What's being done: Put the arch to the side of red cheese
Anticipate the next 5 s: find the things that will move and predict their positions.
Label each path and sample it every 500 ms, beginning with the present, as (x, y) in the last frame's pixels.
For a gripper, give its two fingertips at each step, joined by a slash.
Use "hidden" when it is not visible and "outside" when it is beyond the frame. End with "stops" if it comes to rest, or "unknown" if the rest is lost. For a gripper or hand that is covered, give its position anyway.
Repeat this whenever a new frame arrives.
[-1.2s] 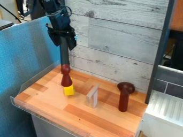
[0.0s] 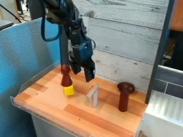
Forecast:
translucent arch block: (92, 96) (92, 96) (92, 96) (92, 96) (93, 97) (93, 97) (89, 88) (85, 81) (85, 80) (86, 81) (87, 82)
black robot gripper: (76, 74)/(88, 82) (78, 77)/(91, 85) (81, 80)/(94, 89) (84, 83)/(96, 92) (86, 88)/(95, 94) (89, 92)/(94, 96) (84, 82)/(89, 86) (80, 75)/(85, 78) (80, 75)/(85, 78) (81, 76)/(87, 79) (82, 77)/(91, 81)

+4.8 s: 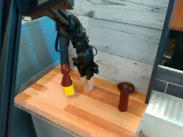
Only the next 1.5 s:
black robot gripper: (82, 77)/(89, 80) (82, 77)/(93, 82) (86, 76)/(89, 77) (86, 75)/(89, 76)

